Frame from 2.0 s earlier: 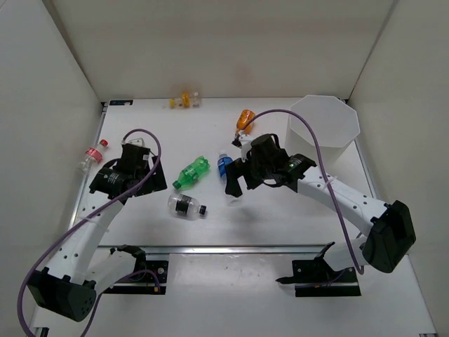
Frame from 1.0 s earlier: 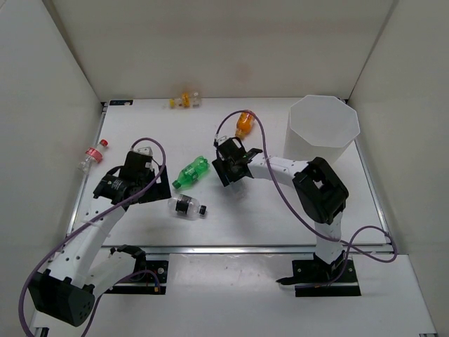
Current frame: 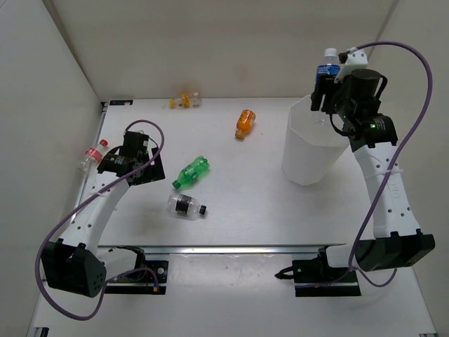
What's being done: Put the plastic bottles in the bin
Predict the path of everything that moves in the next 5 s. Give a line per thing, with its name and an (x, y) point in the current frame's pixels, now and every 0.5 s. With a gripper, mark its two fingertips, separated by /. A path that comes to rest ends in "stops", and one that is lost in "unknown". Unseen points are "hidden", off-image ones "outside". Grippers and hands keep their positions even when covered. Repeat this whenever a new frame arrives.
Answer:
blue-label clear bottle: (325, 86) (319, 112) (313, 139) stops
red-label clear bottle: (93, 156) (93, 156) (93, 156) (93, 156) (93, 156) (96, 156) (101, 157) (162, 134) (188, 141) (197, 149) (200, 153)
robot's left gripper: (135, 182)/(159, 177) (121, 175)/(143, 164) (102, 175)/(105, 153) (102, 173)/(95, 153) (97, 169)/(87, 151) (97, 168)/(86, 151) (103, 168)/(96, 155) (160, 132)/(167, 117) (189, 150)/(201, 138) (194, 152)/(206, 141) (196, 155)/(209, 145)
robot's right gripper: (312, 95)/(332, 95) (310, 106)/(339, 106) (299, 104)/(328, 101) (295, 102)/(324, 97) (290, 104)/(319, 98) (289, 105)/(318, 100) (287, 104)/(315, 101) (227, 137)/(246, 120) (211, 167)/(228, 154) (205, 169)/(219, 156) (208, 173)/(211, 168)

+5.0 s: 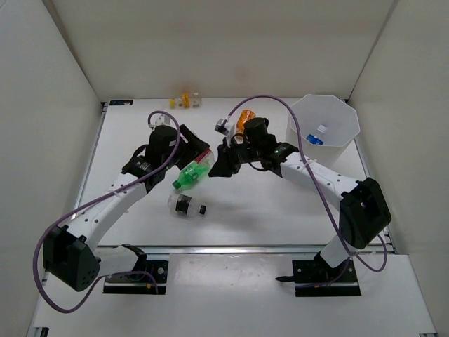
red-label clear bottle: (201, 153) (219, 136) (318, 97) hidden hidden hidden hidden hidden hidden hidden hidden
orange bottle: (245, 124) (245, 124) (245, 124) (245, 124) (245, 124) (245, 124) (245, 123) (241, 115) (240, 72) (310, 115) hidden
robot's left gripper: (197, 155)/(209, 145) (191, 153)/(209, 143) (155, 160)/(177, 151) (139, 177)/(163, 169) (139, 177)/(163, 170) (140, 184)/(164, 177) (144, 183)/(167, 177) (148, 184)/(171, 178) (157, 173)/(180, 172) (152, 164)/(174, 158) (168, 122)/(185, 109)
robot's right gripper: (209, 173)/(212, 169) (226, 156)/(231, 152) (315, 106)/(324, 106) (306, 109)/(335, 109) (222, 107)/(249, 99) (236, 118)/(258, 118) (236, 121)/(257, 123) (234, 117)/(248, 117) (227, 75)/(245, 70) (305, 117)/(322, 120) (307, 112)/(335, 115)

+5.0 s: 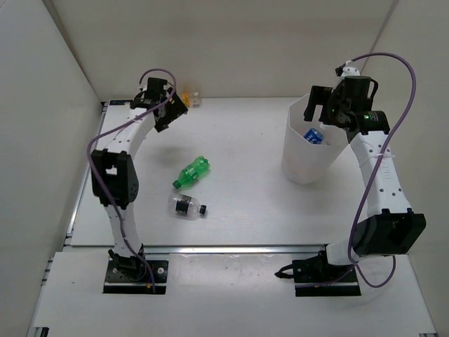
blue-label clear bottle: (311, 140) (307, 138) (307, 138) (307, 138) (307, 138) (307, 138) (307, 138) (288, 141) hidden hidden (288, 141)
red-label clear bottle: hidden (319, 151) (319, 151) (319, 151) (319, 151) hidden hidden (300, 154) hidden hidden hidden
yellow-capped clear bottle: (185, 102) (185, 102) (185, 102) (185, 102) (187, 99) (198, 90) (228, 106) (233, 124) (219, 119) (217, 125) (218, 128)
white bin: (320, 139) (320, 139) (320, 139) (320, 139) (320, 139) (320, 139) (311, 140) (303, 142) stops
robot's left gripper: (167, 126)/(184, 113) (176, 123)/(182, 105) (187, 114)/(187, 95) (187, 107)/(183, 91) (185, 104)/(183, 93) (183, 99)/(184, 87) (237, 113)/(247, 105) (219, 140)/(229, 132) (212, 121)/(221, 114) (217, 131)/(224, 126) (211, 132)/(220, 126)
robot's right gripper: (306, 113)/(334, 116) (318, 101)/(349, 104) (326, 105)/(358, 109) (335, 112)/(367, 118) (338, 112)/(371, 121) (304, 121)/(336, 121) (253, 143)/(275, 137) (262, 129)/(284, 125) (229, 132)/(253, 124) (212, 135)/(230, 128) (211, 136)/(221, 132)

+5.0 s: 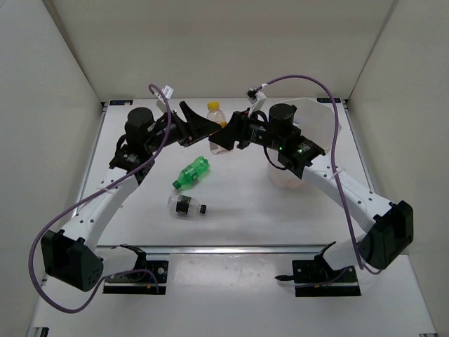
yellow-capped clear bottle: (217, 128) (284, 102) (312, 118) hidden (310, 142) stops
black-label clear bottle: (187, 206) (187, 206) (187, 206) (187, 206) (187, 206) (192, 202) (244, 166) (295, 130) hidden hidden hidden
robot's left gripper: (212, 132)/(221, 126) (182, 142)/(199, 137) (170, 175)/(192, 172) (152, 173)/(175, 169) (127, 188)/(152, 180) (127, 193)/(152, 185) (140, 182)/(164, 176) (165, 174)/(187, 171) (158, 165)/(180, 161) (140, 175)/(163, 170) (136, 187)/(160, 181)
robot's right gripper: (211, 136)/(220, 132) (267, 111)/(281, 110) (304, 122)/(320, 125) (250, 114)/(277, 103) (187, 195)/(197, 173) (187, 219)/(192, 200) (204, 173)/(212, 160) (296, 108)/(312, 105) (272, 116)/(300, 107) (203, 164)/(210, 142) (188, 183)/(190, 162)

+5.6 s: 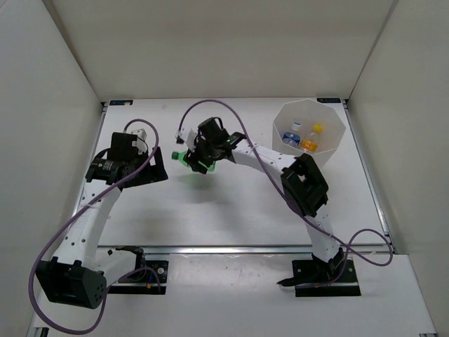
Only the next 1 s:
green bottle: (194, 161) (241, 146) (293, 142)
robot's left gripper: (143, 181)/(167, 176) (170, 172)/(192, 169) (179, 162)/(200, 159)
robot's right gripper: (194, 169)/(199, 156) (282, 92)/(299, 85) (296, 113)/(325, 108)

